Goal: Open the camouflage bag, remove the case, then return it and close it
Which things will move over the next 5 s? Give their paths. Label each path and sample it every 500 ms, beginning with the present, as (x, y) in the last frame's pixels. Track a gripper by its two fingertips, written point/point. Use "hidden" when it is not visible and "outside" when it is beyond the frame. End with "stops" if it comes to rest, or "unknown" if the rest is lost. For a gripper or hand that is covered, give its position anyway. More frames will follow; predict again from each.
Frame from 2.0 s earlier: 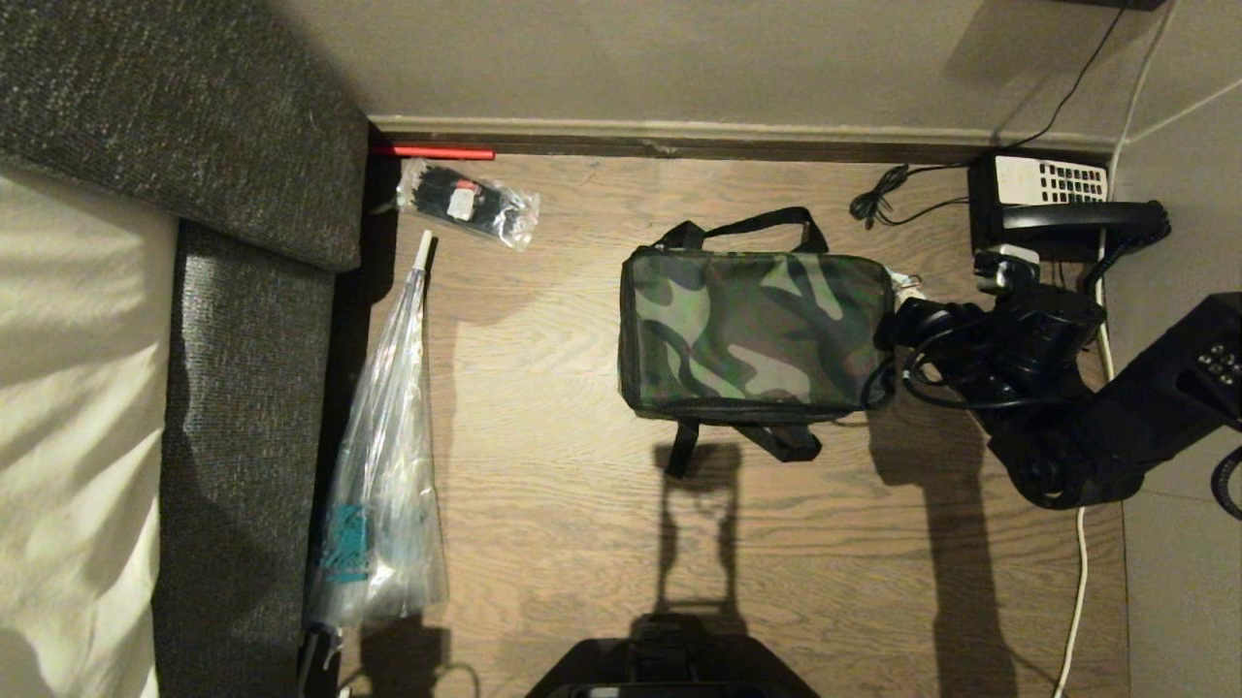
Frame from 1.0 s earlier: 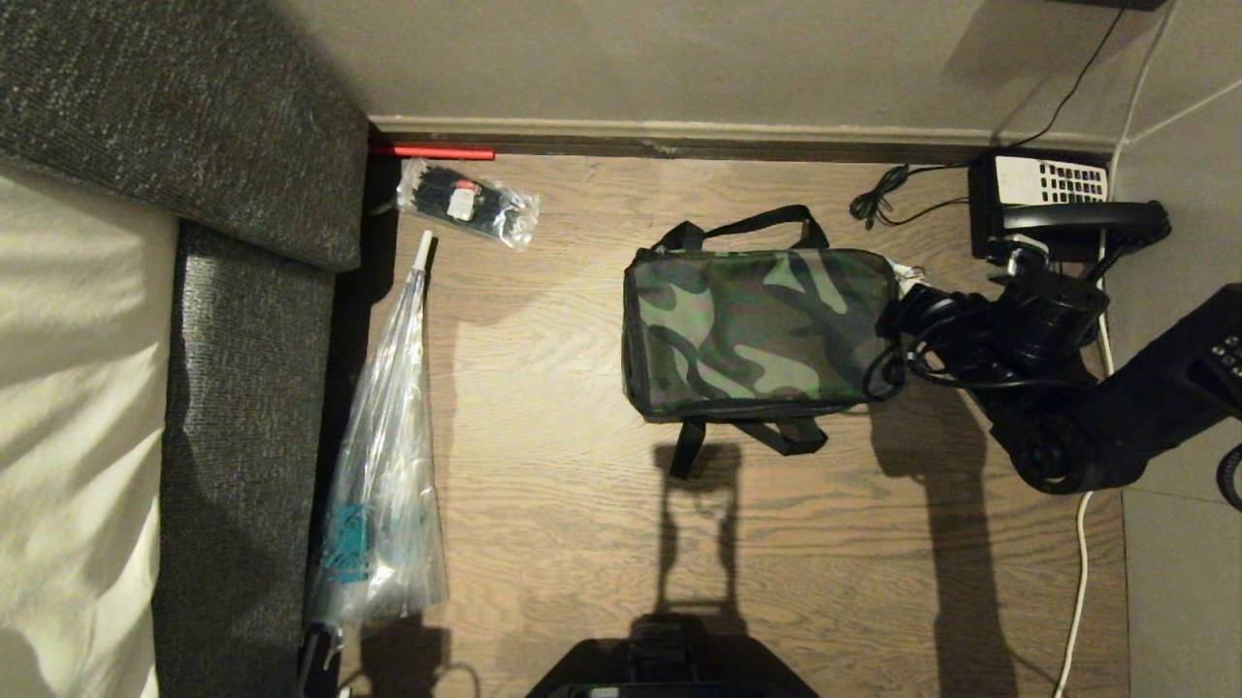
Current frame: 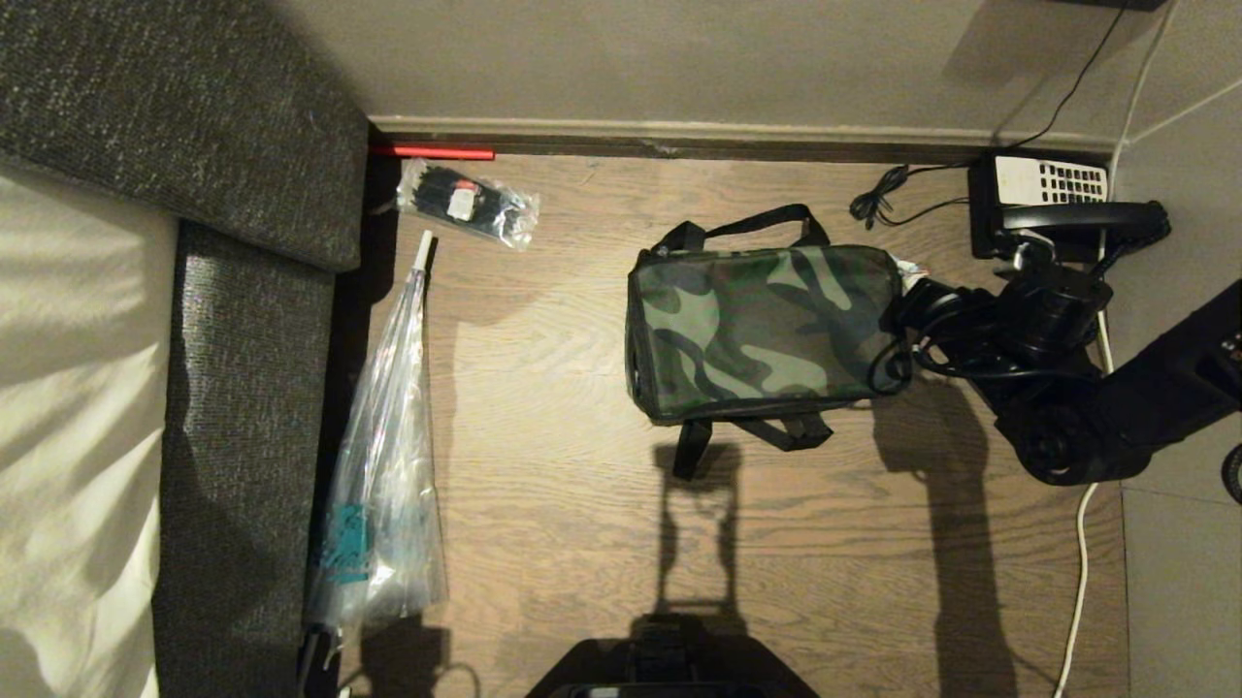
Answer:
robot's right gripper: (923, 255)/(925, 256) (920, 256)/(922, 257) (906, 247)/(908, 248) (905, 233)/(907, 234) (906, 229)/(907, 230) (900, 237)/(905, 239) (893, 259)/(936, 274) (909, 300)/(955, 315) (991, 309)/(993, 309) (959, 327)/(961, 327) (892, 272)/(917, 285)

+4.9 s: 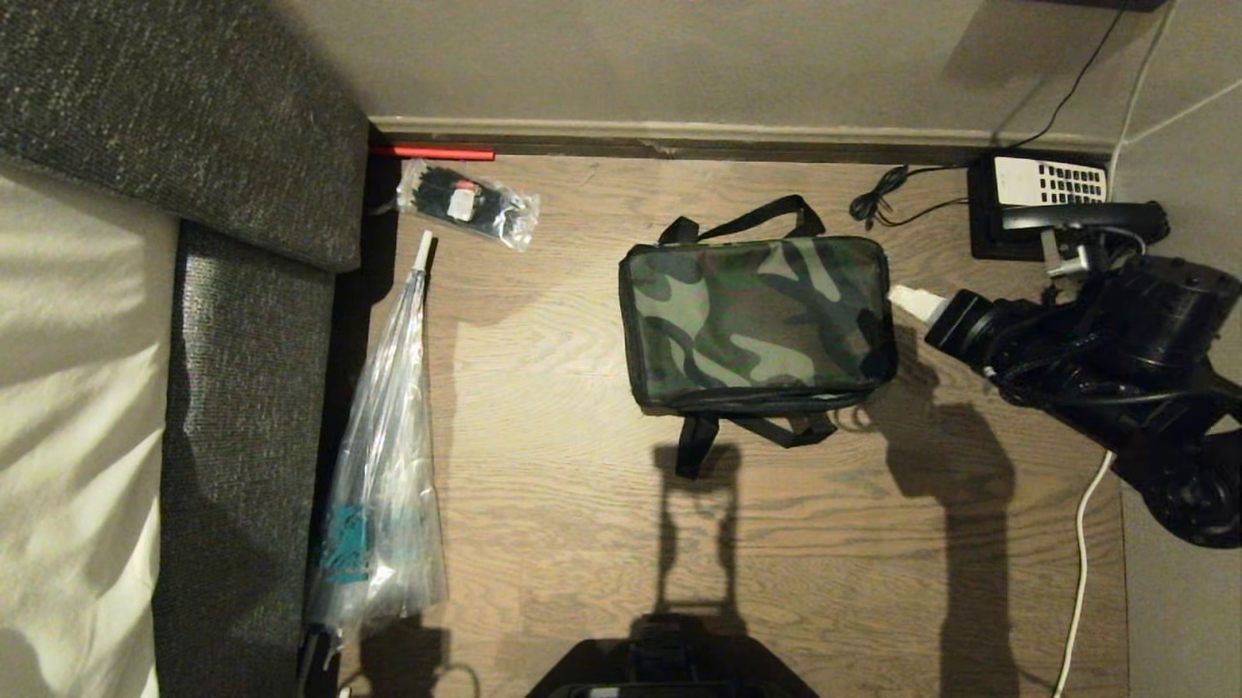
camouflage bag: (757, 326) (757, 326) (757, 326) (754, 323) (750, 321) (750, 320) (752, 319) (754, 316) (757, 308) (761, 292) (763, 275)
robot's right gripper: (898, 273)/(915, 281) (897, 285)/(935, 306) (863, 303)/(902, 333) (843, 284)/(873, 327) (850, 266)/(865, 325) (856, 243)/(857, 312) (869, 211)/(857, 288) (880, 177)/(864, 259) (898, 137)/(875, 225) (920, 89)/(902, 175) (936, 56)/(931, 133)

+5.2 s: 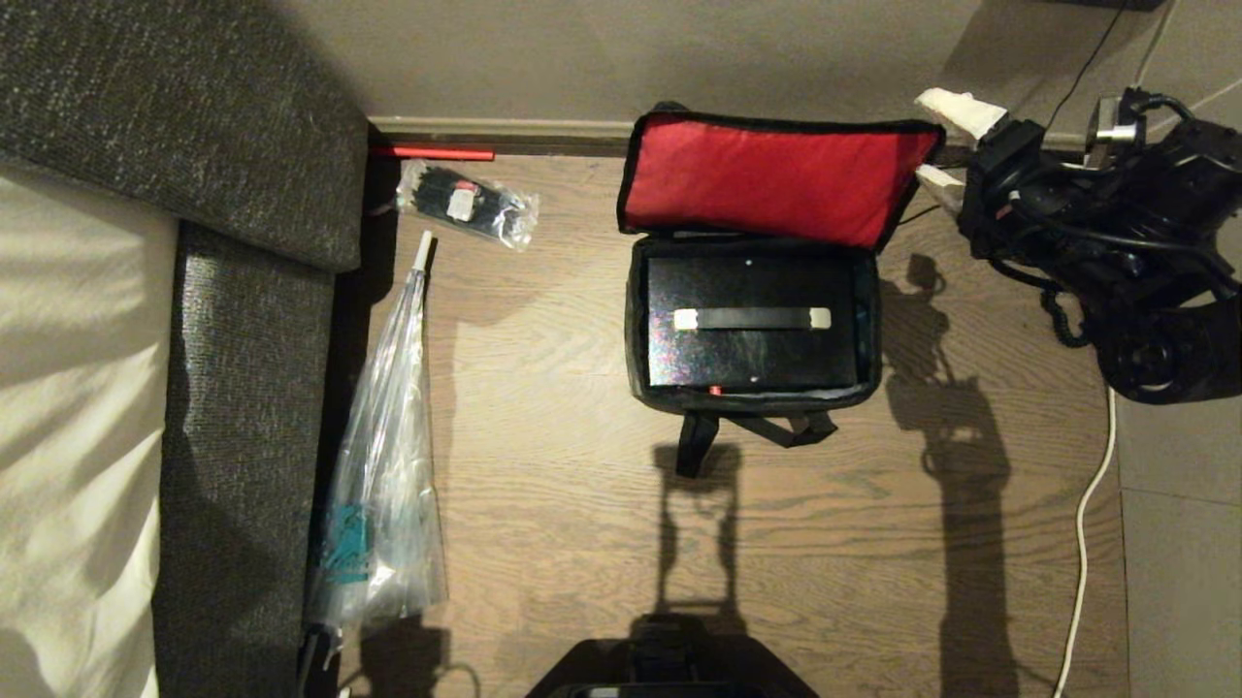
camouflage bag: (763, 271) (754, 313) (756, 302) (759, 288) (759, 276) (756, 268) (755, 257) (754, 267) (753, 300) stops
robot's right gripper: (931, 68)/(929, 142) (875, 156)/(883, 222) (862, 151)/(868, 219) (870, 129)/(874, 198) (902, 89)/(903, 160) (886, 112)/(895, 175) (872, 112)/(893, 165) (891, 65)/(917, 110) (887, 86)/(923, 121) (864, 201)/(903, 235) (914, 266)/(920, 272)

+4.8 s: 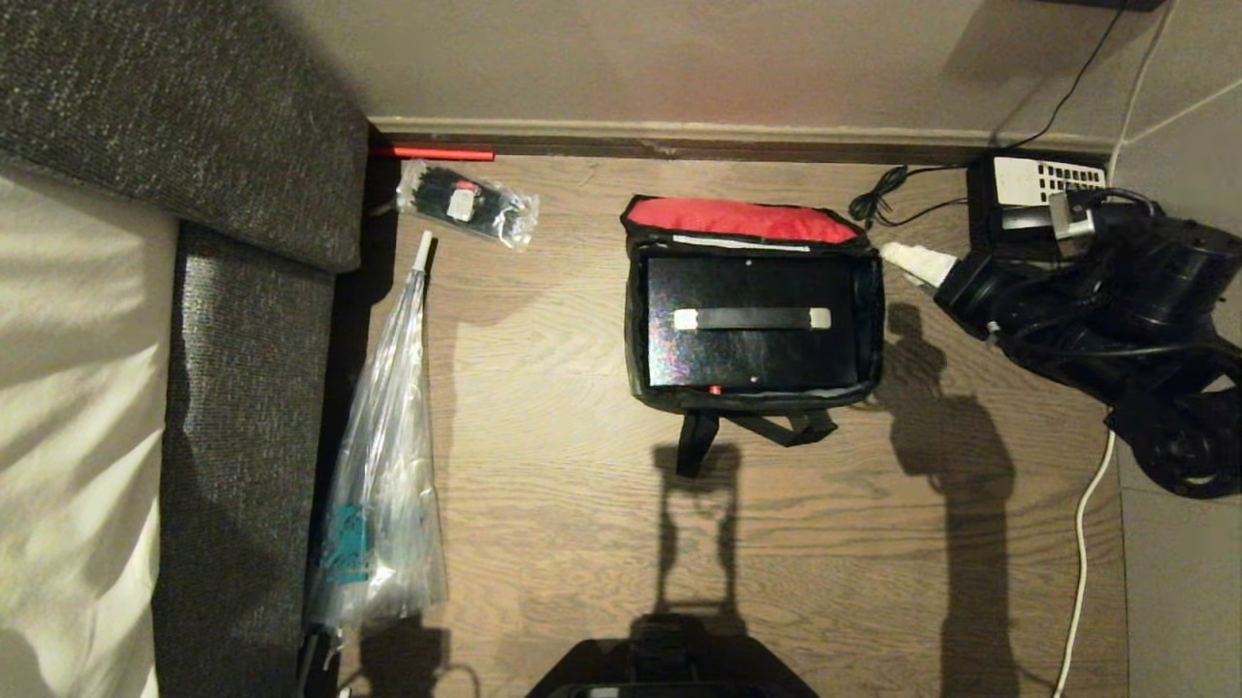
black case with handle: (753, 322) (753, 322) (753, 322) (753, 322) (753, 322) (753, 322) (753, 322) (753, 322) (750, 301) stops
robot's right gripper: (887, 229)/(910, 249) (957, 321)/(958, 322) (1064, 397)/(1066, 398) (1196, 573)/(1198, 573) outside outside stops

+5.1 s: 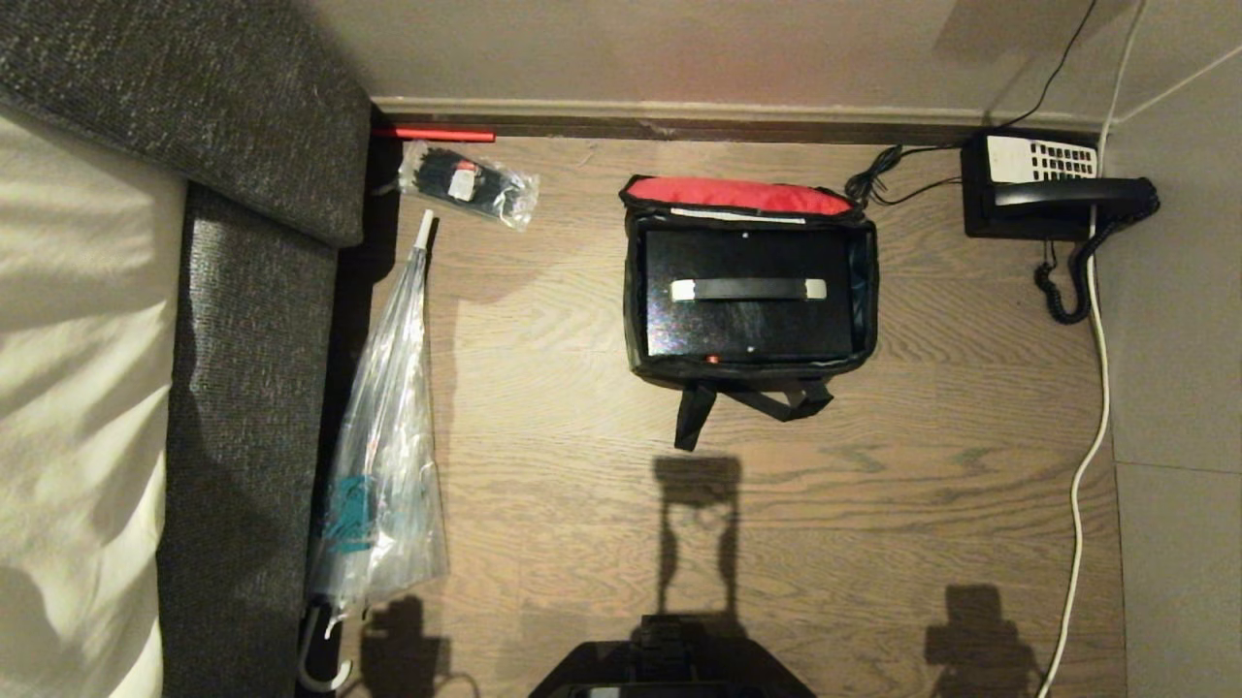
robot's right gripper: outside outside outside outside outside outside outside (1000, 424)/(1014, 404) (818, 365)/(858, 302) (783, 307)/(816, 218) (788, 318)/(815, 230)

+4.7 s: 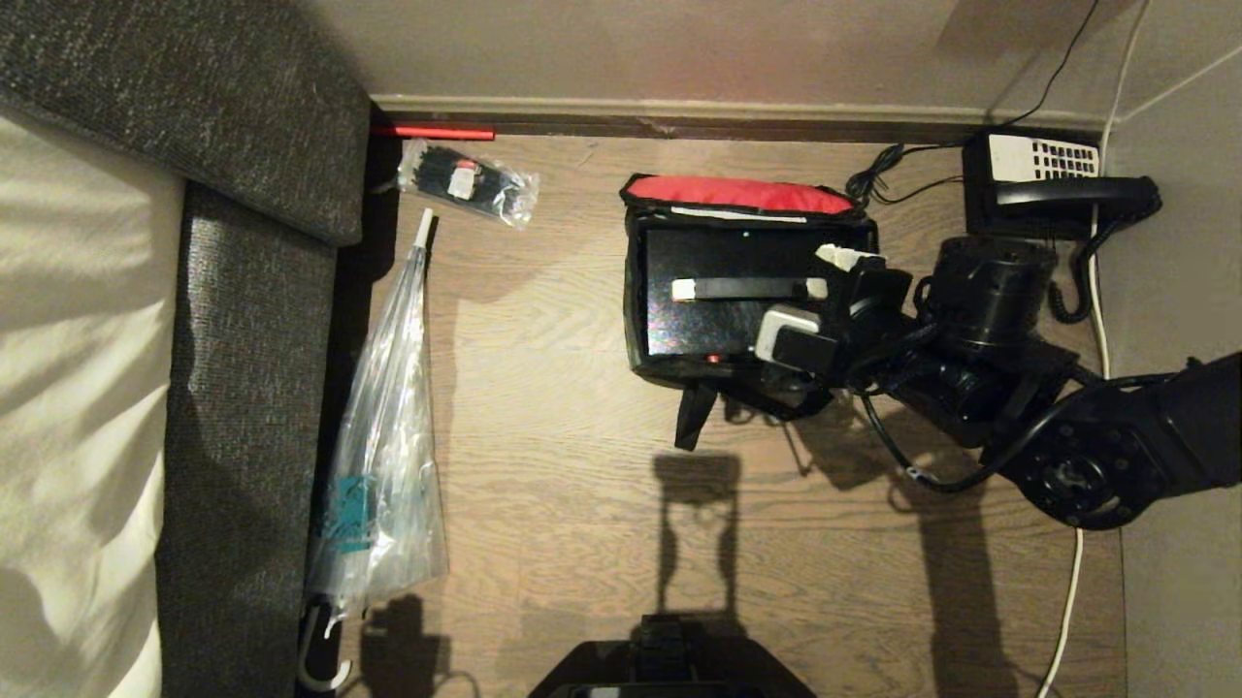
robot's right gripper: (795, 319)/(822, 231) (778, 306)/(815, 222) (752, 320)/(792, 243) (737, 311)/(769, 238) (742, 287)/(768, 214) (746, 274)/(771, 204) (756, 274)/(782, 204) (759, 274)/(784, 204) (759, 273)/(785, 202) (759, 274)/(784, 203) (765, 274)/(781, 223)

